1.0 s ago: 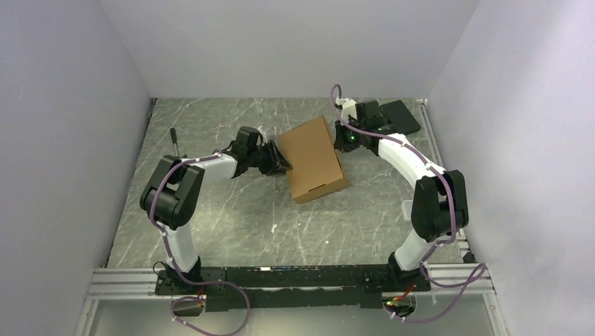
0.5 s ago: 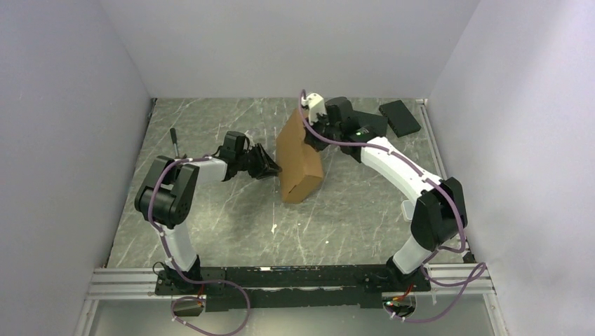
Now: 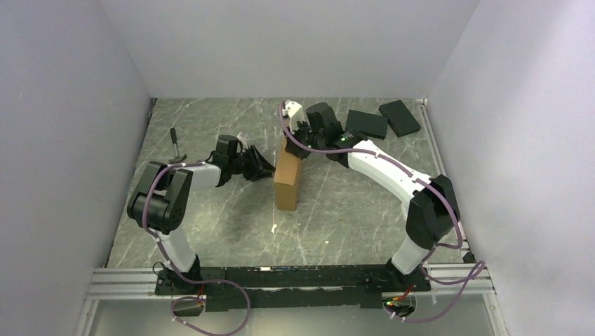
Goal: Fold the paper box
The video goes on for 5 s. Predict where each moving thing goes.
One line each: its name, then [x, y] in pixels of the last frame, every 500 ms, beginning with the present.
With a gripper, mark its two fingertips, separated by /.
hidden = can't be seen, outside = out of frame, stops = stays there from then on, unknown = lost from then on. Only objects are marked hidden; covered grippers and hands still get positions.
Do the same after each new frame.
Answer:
robot's left gripper: [272, 174]/[276, 170] [262, 162]/[269, 158] [262, 155]/[272, 149] [275, 157]/[284, 151] [277, 159]/[281, 156] [271, 158]/[273, 156] [269, 155]/[270, 154] [267, 155]/[269, 153] [264, 155]/[265, 153] [259, 181]/[262, 177] [254, 184]/[259, 180]
robot's right gripper: [285, 151]/[286, 150] [286, 162]/[287, 160] [298, 163]/[299, 160] [312, 171]/[315, 165] [314, 170]/[317, 165] [317, 176]/[324, 175] [316, 176]/[319, 176] [312, 171]/[314, 171] [309, 168]/[311, 168] [310, 164]/[313, 165] [315, 162]/[319, 162]

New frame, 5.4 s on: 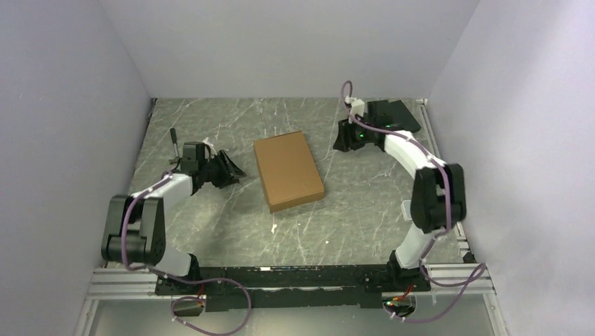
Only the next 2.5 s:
robot's left gripper: [239, 179]/[245, 174] [210, 149]/[227, 141] [206, 154]/[226, 147] [205, 165]/[225, 161] [200, 165]/[221, 161] [199, 165]/[220, 161]
robot's right gripper: [333, 147]/[341, 144] [373, 146]/[397, 132] [382, 137]/[410, 132] [386, 142]/[413, 140] stops

